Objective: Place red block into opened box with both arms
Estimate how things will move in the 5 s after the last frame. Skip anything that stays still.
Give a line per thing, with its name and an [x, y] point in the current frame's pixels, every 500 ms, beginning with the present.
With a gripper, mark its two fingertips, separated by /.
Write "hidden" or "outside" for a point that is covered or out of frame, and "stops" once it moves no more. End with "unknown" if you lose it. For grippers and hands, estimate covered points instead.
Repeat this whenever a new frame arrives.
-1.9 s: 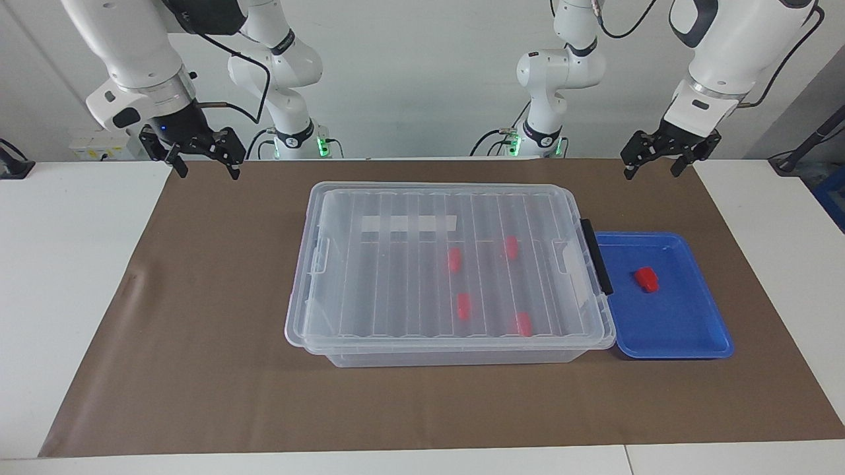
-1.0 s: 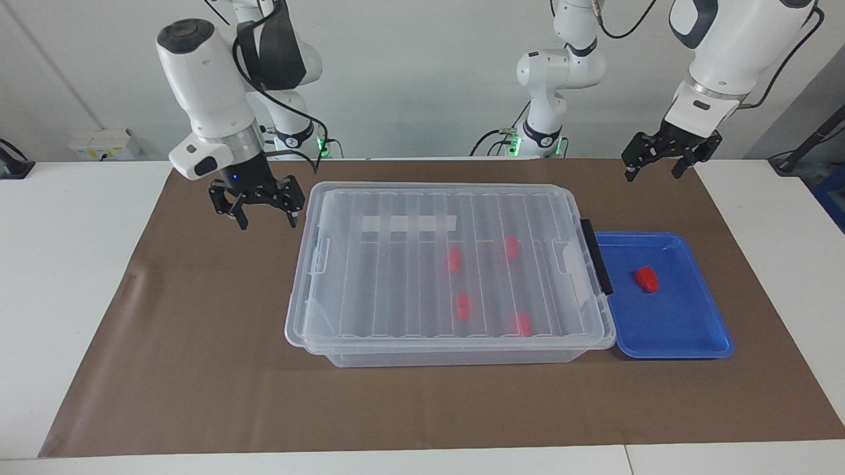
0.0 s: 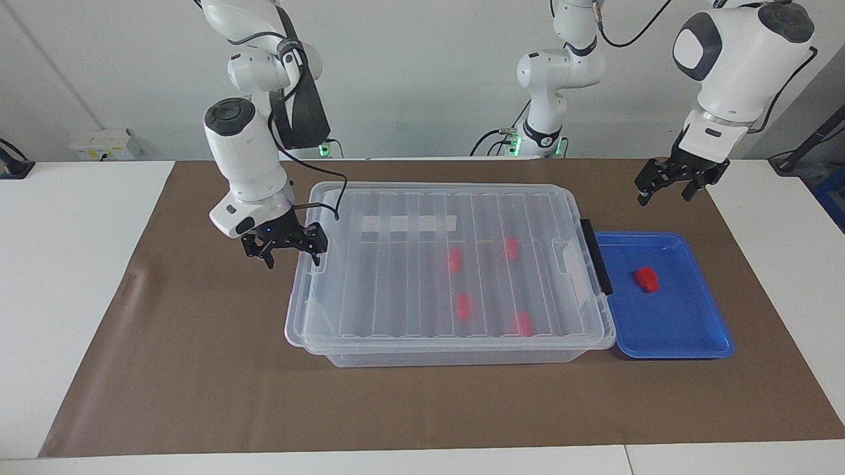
clear plastic box lid: [446, 264] [433, 265] [416, 265] [394, 265] [369, 264] [364, 264] [355, 264] stops
red block: [646, 278] [646, 278] [646, 278] [649, 280] [659, 275] [692, 240] [611, 229] [558, 262] [540, 279] [528, 290] [528, 294]
robot's left gripper: [652, 218]/[692, 213] [656, 258]/[693, 252] [645, 280]/[677, 273] [637, 282]/[666, 276] [646, 282]/[657, 280] [680, 240]/[692, 237] [603, 230]/[615, 224] [550, 263]/[562, 257] [534, 282]/[546, 276] [520, 296]/[531, 291] [519, 298]/[531, 293]
robot's right gripper: [272, 266]/[314, 264] [254, 268]/[299, 267] [229, 266]/[274, 267] [209, 265]/[254, 267] [186, 261]/[232, 263] [182, 260]/[228, 263] [172, 260]/[219, 262] [167, 259]/[215, 262] [165, 242]/[214, 244] [161, 191]/[210, 193] [166, 189]/[215, 191]

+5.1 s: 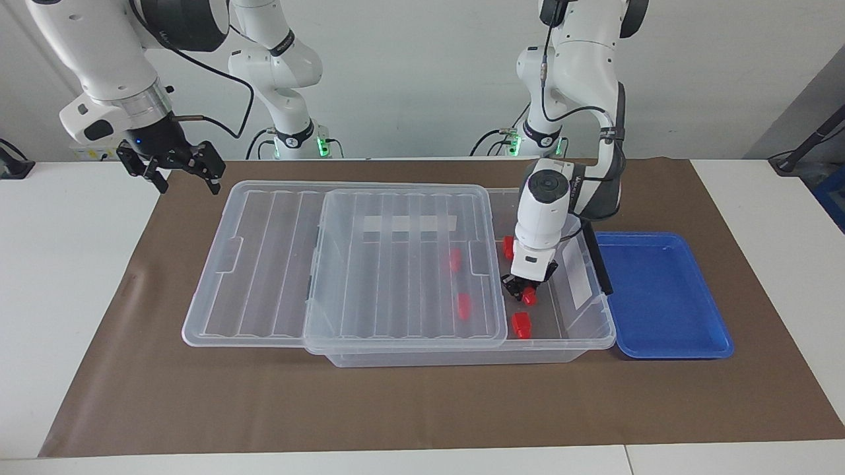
clear plastic box lid: [351, 264] [351, 264] [351, 264] [351, 264] [351, 264] [351, 264] [351, 264] [356, 264] [363, 264] [403, 264] [423, 264]
robot's left gripper: [519, 299]/[532, 293] [511, 300]/[541, 286] [528, 294]/[547, 268] [542, 290]/[550, 260] [580, 215]/[601, 185] [647, 141]/[689, 131] [649, 122]/[694, 119] [644, 134]/[688, 133] [647, 142]/[691, 141] [646, 154]/[690, 153] [643, 159]/[685, 158]
robot's right gripper: [166, 189]/[215, 191] [166, 190]/[215, 192] [166, 190]/[215, 192] [169, 193]/[215, 195] [188, 204]/[198, 204] [183, 242]/[184, 242] [195, 276]/[196, 276] [204, 281]/[204, 281] [232, 281]/[232, 281] [254, 280]/[255, 280] [274, 278]/[274, 278]

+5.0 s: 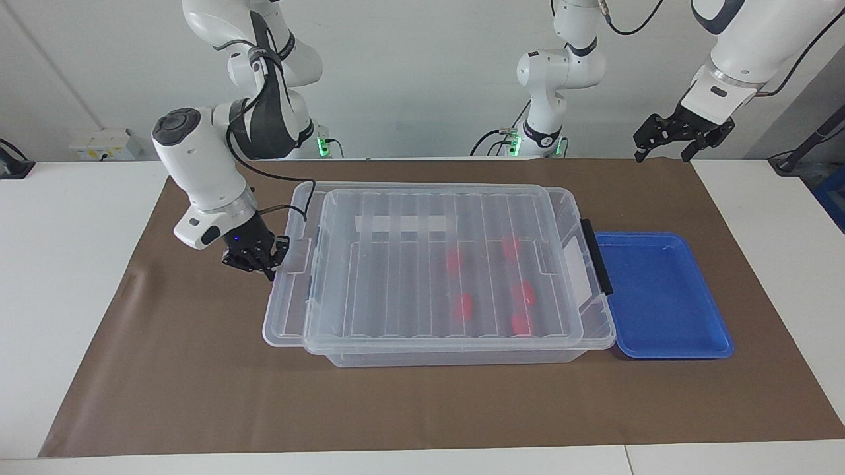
clear plastic box lid: [422, 264] [430, 264] [438, 264] [445, 264] stops
robot's right gripper: [273, 278]/[273, 278] [281, 277]/[282, 277] [289, 275]/[289, 275] [296, 274]/[297, 274] [298, 274]/[298, 274] [299, 273]/[300, 273] [300, 273]/[300, 273] [303, 273]/[304, 272] [274, 273]/[274, 273] [217, 229]/[240, 228] [188, 181]/[236, 184]

